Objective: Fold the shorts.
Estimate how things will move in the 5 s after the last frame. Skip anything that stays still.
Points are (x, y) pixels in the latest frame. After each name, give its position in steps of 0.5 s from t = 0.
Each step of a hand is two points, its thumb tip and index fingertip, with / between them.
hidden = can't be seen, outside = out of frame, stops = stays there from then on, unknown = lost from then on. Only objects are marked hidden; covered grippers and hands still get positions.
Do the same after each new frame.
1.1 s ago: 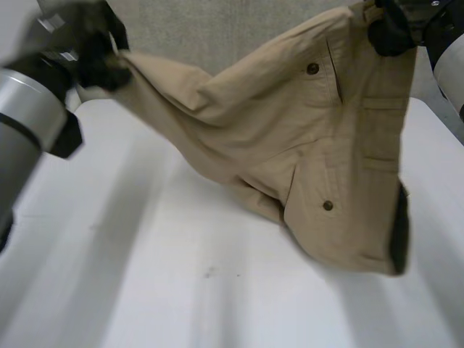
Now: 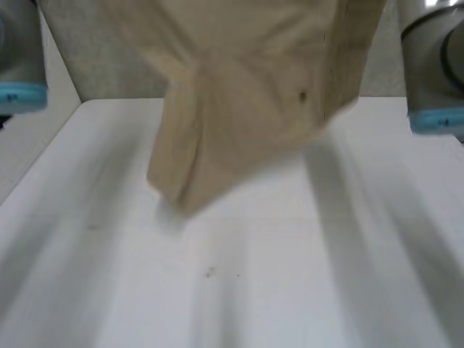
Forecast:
khaki shorts: (243, 76) (248, 131) (253, 185) (257, 226) (260, 217) (263, 208) (271, 205) (286, 210) (301, 216) (292, 217) (283, 219)
left black robot hand: outside outside outside (101, 234)/(109, 216) (132, 197)/(143, 159) (163, 160)/(178, 102) (179, 151)/(196, 80) (172, 183)/(187, 110) (165, 216)/(178, 141) (208, 224)/(218, 156) (252, 231)/(257, 172)
right black robot hand: outside outside outside (372, 244)/(358, 222) (375, 216)/(364, 176) (378, 187)/(370, 130) (373, 168)/(366, 107) (357, 165)/(345, 120) (341, 161)/(323, 132) (327, 191)/(310, 149) (313, 220)/(297, 166)

